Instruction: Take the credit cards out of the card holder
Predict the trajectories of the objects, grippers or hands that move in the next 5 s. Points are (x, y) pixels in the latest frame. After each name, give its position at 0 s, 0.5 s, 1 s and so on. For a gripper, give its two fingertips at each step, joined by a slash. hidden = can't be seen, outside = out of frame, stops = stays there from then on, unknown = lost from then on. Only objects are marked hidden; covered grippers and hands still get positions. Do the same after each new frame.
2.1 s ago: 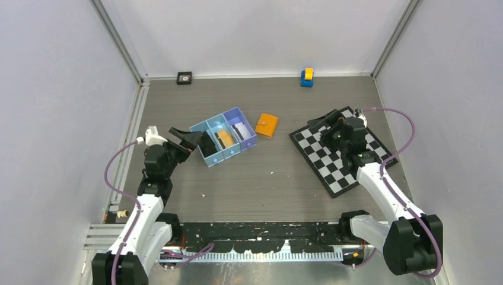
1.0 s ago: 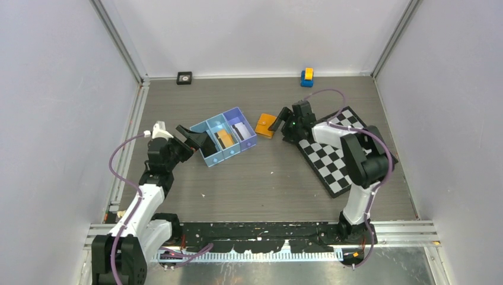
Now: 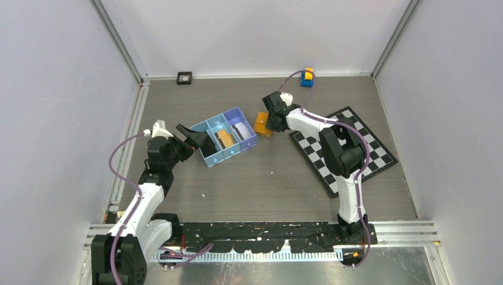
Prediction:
orange card holder: (265, 124) (264, 124) (264, 125) (265, 125) (267, 127) (270, 131) (265, 131) (263, 131) (263, 131) (265, 132) (261, 139)
robot's left gripper: (194, 145)/(205, 134) (200, 143)/(212, 133) (199, 144)/(212, 135) (198, 144)/(211, 135) (197, 144)/(210, 133) (192, 152)/(202, 137) (192, 161)/(200, 151) (193, 163)/(200, 155) (197, 164)/(204, 157) (201, 152)/(213, 145) (234, 146)/(246, 140)
robot's right gripper: (271, 129)/(271, 129) (267, 131)/(283, 135) (259, 130)/(277, 133) (255, 128)/(274, 130) (266, 129)/(278, 130) (271, 138)/(281, 140) (260, 136)/(269, 138) (260, 135)/(270, 137) (261, 135)/(270, 137) (264, 136)/(273, 138) (261, 148)/(268, 148)

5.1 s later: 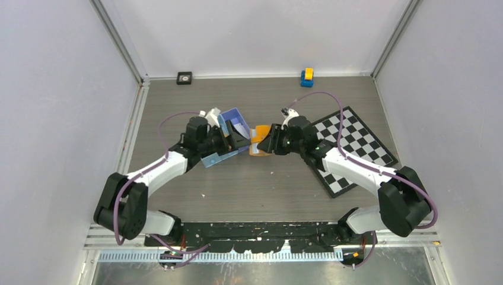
orange card holder: (261, 140) (255, 137) (255, 134) (256, 132) (256, 132) (257, 133) (258, 141) (253, 150) (258, 145) stops
robot's left gripper: (238, 147)/(249, 141) (248, 140)/(249, 140) (247, 136)/(247, 136) (249, 135)/(249, 135) (250, 135)/(251, 135) (247, 136)/(249, 135) (240, 141)/(247, 141) (244, 146)/(253, 148) (244, 147)/(248, 148) (240, 150)/(254, 152) (243, 149)/(254, 150)
robot's right gripper: (259, 146)/(266, 147) (252, 145)/(261, 145) (259, 140)/(271, 143) (267, 132)/(273, 135) (262, 134)/(265, 136) (262, 135)/(263, 136) (262, 143)/(265, 143) (257, 151)/(259, 151) (260, 149)/(263, 149) (261, 147)/(264, 146) (258, 150)/(260, 150)

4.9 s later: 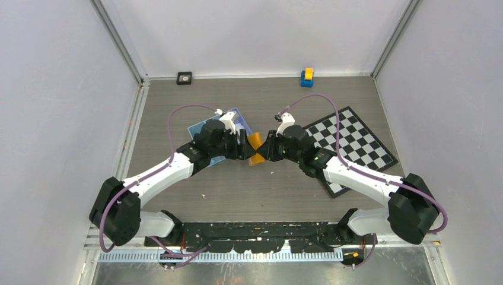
orange card holder: (256, 149) (260, 143) (260, 142) (255, 149) (248, 157) (246, 157) (245, 157) (241, 158) (241, 159) (243, 163) (246, 169)
robot's left gripper: (243, 150)/(255, 151) (236, 146)/(240, 146) (239, 146)/(252, 147) (242, 146)/(243, 146) (244, 148)/(245, 148) (237, 146)/(238, 146) (228, 144)/(229, 144) (226, 144)/(226, 144) (231, 143)/(234, 143) (236, 146)/(244, 145) (241, 151)/(251, 153)
robot's right gripper: (258, 150)/(261, 150) (265, 145)/(267, 144) (264, 145)/(267, 144) (260, 146)/(262, 146) (258, 146)/(278, 146) (256, 152)/(274, 151) (250, 157)/(268, 158) (251, 156)/(258, 158) (253, 159)/(253, 159) (252, 158)/(255, 159) (248, 156)/(258, 158)

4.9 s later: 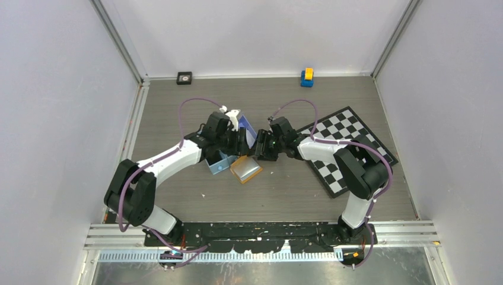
orange card holder: (246, 168) (247, 169) (247, 169) (247, 169) (246, 168) (244, 161) (242, 153) (238, 143) (241, 136) (243, 135) (247, 135)
blue three-compartment tray: (226, 143) (226, 143) (226, 143) (226, 143) (226, 142) (220, 137) (218, 134) stops
robot's left gripper: (241, 150)/(250, 152) (240, 150)/(249, 152) (240, 154)/(246, 156) (239, 157)/(244, 159) (241, 159)/(243, 160) (232, 152)/(233, 153) (234, 148)/(235, 148) (233, 141)/(233, 141) (233, 135)/(234, 135) (235, 135)/(235, 135) (241, 134)/(241, 134)
robot's right gripper: (248, 155)/(258, 158) (248, 156)/(257, 159) (248, 156)/(257, 159) (248, 156)/(257, 159) (248, 156)/(258, 158) (253, 150)/(267, 154) (252, 150)/(266, 155) (256, 147)/(267, 151) (257, 146)/(269, 151) (255, 143)/(266, 147) (251, 143)/(260, 146)

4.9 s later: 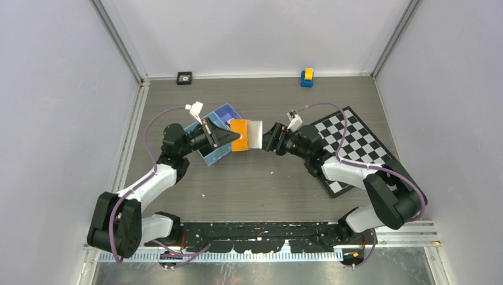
orange card holder: (246, 135) (248, 135) (250, 136) (252, 139) (253, 144) (251, 149) (250, 151) (247, 150) (245, 151) stops
robot's left gripper: (239, 135)/(239, 134) (241, 133)/(241, 133) (241, 135)/(241, 135) (243, 139)/(243, 139) (245, 145)/(254, 145) (242, 150)/(257, 150) (230, 150)/(248, 149) (222, 148)/(239, 144) (227, 150)/(238, 147) (237, 149)/(244, 147) (240, 145)/(241, 145)
robot's right gripper: (252, 142)/(262, 145) (250, 142)/(258, 144) (253, 144)/(261, 145) (257, 145)/(259, 146) (254, 152)/(256, 151) (254, 154)/(256, 154) (254, 156)/(257, 156) (255, 153)/(258, 153) (254, 154)/(257, 153) (249, 157)/(252, 157) (251, 153)/(253, 153)

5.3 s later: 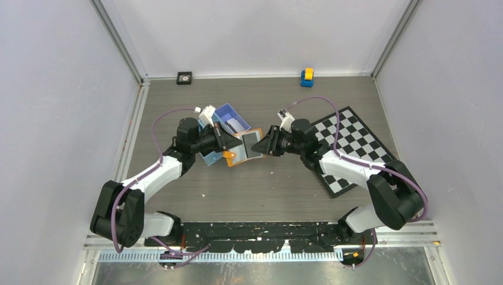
orange card holder: (244, 147) (245, 144) (255, 144) (251, 150) (243, 156) (244, 156) (244, 153) (246, 149) (247, 145) stops
robot's left gripper: (241, 142)/(242, 142) (233, 144)/(239, 142) (233, 139)/(238, 139) (253, 147)/(257, 148) (250, 142)/(250, 142) (250, 146)/(250, 146) (240, 147)/(241, 147) (247, 145)/(248, 144) (247, 146)/(250, 145) (248, 141)/(249, 141) (248, 139)/(249, 138)
robot's right gripper: (252, 148)/(256, 149) (256, 146)/(257, 146) (265, 148)/(267, 148) (254, 153)/(257, 152) (254, 155)/(256, 155) (255, 156)/(257, 155) (255, 154)/(258, 153) (256, 148)/(258, 148) (256, 148)/(258, 148) (254, 143)/(256, 144) (255, 141)/(257, 141)

